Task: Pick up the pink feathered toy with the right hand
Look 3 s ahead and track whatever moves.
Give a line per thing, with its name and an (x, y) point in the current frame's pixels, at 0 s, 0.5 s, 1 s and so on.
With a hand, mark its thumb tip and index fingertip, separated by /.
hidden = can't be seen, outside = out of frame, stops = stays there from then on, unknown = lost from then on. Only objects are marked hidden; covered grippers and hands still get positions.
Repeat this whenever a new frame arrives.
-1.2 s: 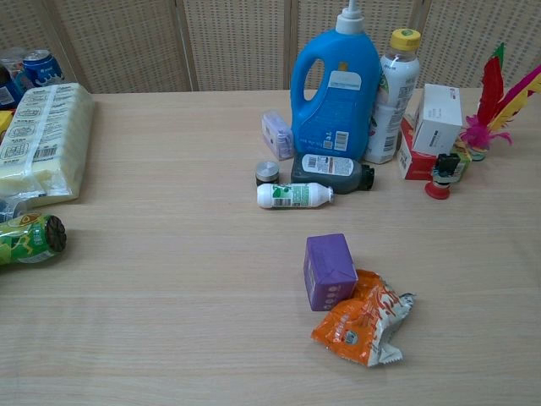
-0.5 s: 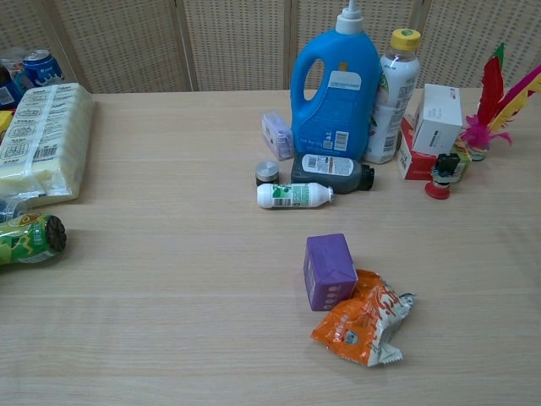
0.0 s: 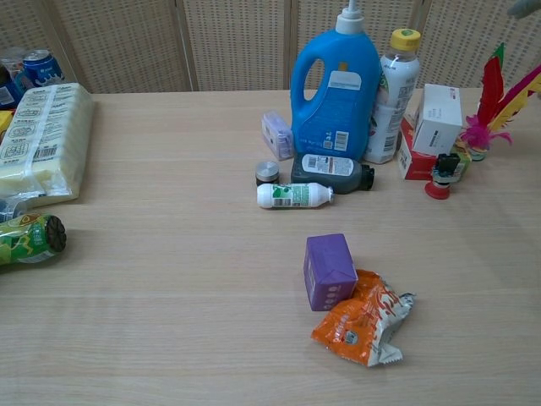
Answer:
pink feathered shuttlecock: (494, 112) (494, 112) (497, 114) (504, 119) (512, 127) (538, 127) (534, 71)
right robot hand: (539, 96)/(509, 13) (497, 100)/(469, 34) (481, 117)/(453, 65) (490, 129)/(478, 90) (511, 136)/(527, 110) outside outside

